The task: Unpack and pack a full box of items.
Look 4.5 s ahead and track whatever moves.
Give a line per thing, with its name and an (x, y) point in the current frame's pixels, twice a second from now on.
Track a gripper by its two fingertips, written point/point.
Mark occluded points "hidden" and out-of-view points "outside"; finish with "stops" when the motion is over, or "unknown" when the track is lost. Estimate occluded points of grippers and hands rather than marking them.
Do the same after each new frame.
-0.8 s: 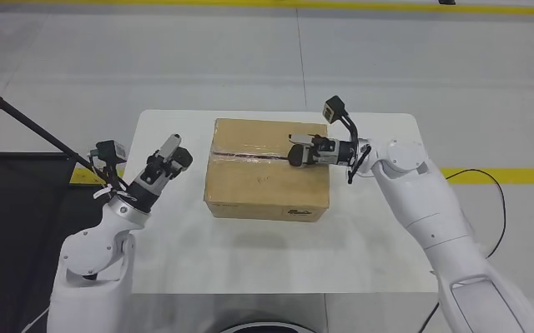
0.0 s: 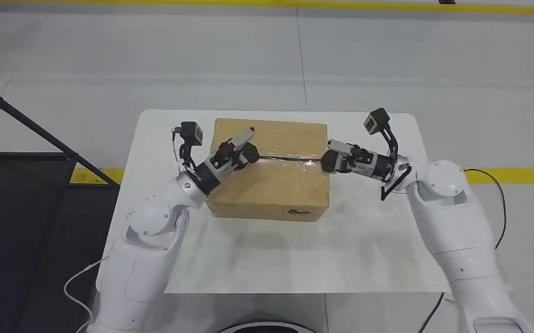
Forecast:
robot's left gripper: (253, 149)/(251, 129) (249, 149)/(245, 126) (214, 135)/(202, 112) (186, 167)/(183, 146) (208, 172)/(203, 151) (213, 173)/(208, 153) (199, 171)/(189, 150) (169, 159)/(152, 139) stops
robot's right gripper: (329, 142)/(322, 160) (344, 145)/(334, 164) (348, 136)/(334, 153) (304, 136)/(302, 157) (268, 136)/(272, 158) (239, 133)/(248, 158) (229, 133)/(238, 158) (260, 116)/(256, 138) (327, 130)/(310, 129) (334, 130)/(318, 129)

